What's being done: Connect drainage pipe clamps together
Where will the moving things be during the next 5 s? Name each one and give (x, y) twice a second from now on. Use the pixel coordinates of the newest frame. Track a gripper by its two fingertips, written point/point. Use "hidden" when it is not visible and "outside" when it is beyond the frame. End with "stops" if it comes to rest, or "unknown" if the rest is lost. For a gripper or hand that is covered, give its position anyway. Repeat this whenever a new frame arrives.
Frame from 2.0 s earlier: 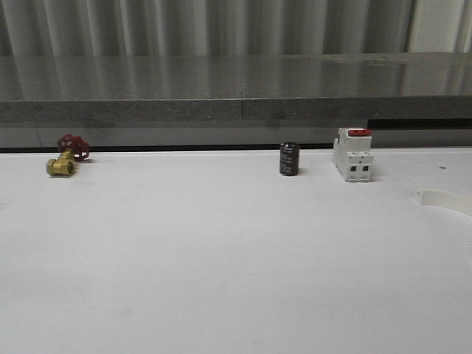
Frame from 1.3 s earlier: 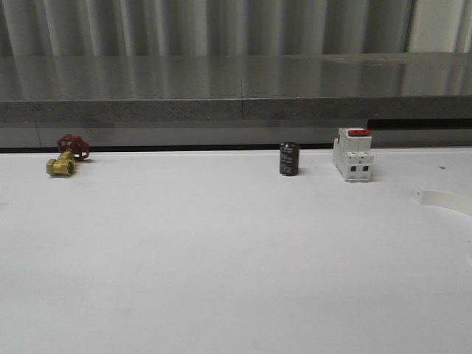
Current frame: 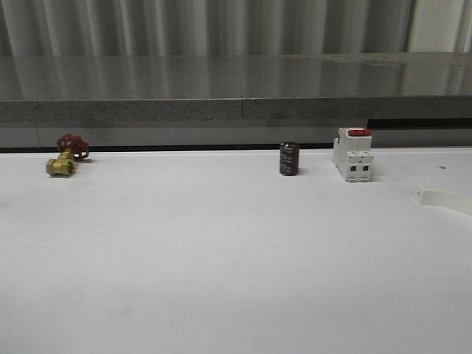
white half-ring pipe clamp: hidden hidden hidden hidden hidden (61, 209) (99, 217) (99, 226) stops
robot's left gripper: outside outside outside outside outside (32, 212)/(44, 211) (61, 212)/(81, 211) (54, 172)/(80, 170) outside outside outside

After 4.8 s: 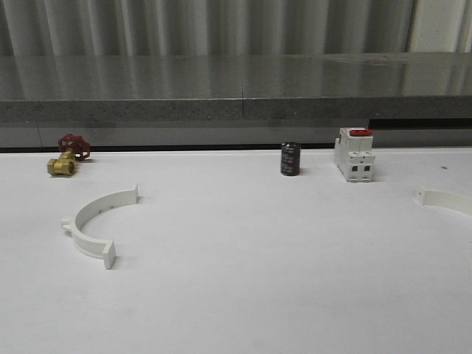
white half-ring pipe clamp: (466, 223) (466, 223) (466, 223) (466, 223) (466, 223) (465, 222) (458, 160) (396, 143) (289, 173) (202, 201) (166, 212)
robot's right gripper: outside outside outside outside outside outside outside (429, 145)/(453, 149) (309, 179)/(331, 180) (217, 197)/(235, 198) (183, 215)/(201, 216)

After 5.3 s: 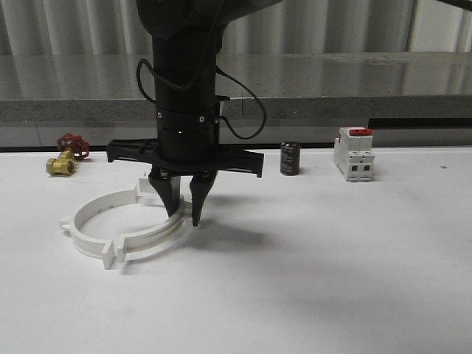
white half-ring pipe clamp: (154, 218) (151, 222) (148, 226) stops
robot's right gripper: (177, 220)/(194, 222) (168, 227)/(188, 231) (159, 196)/(195, 195) (185, 95)/(185, 95) (310, 35)/(310, 35) outside outside stops

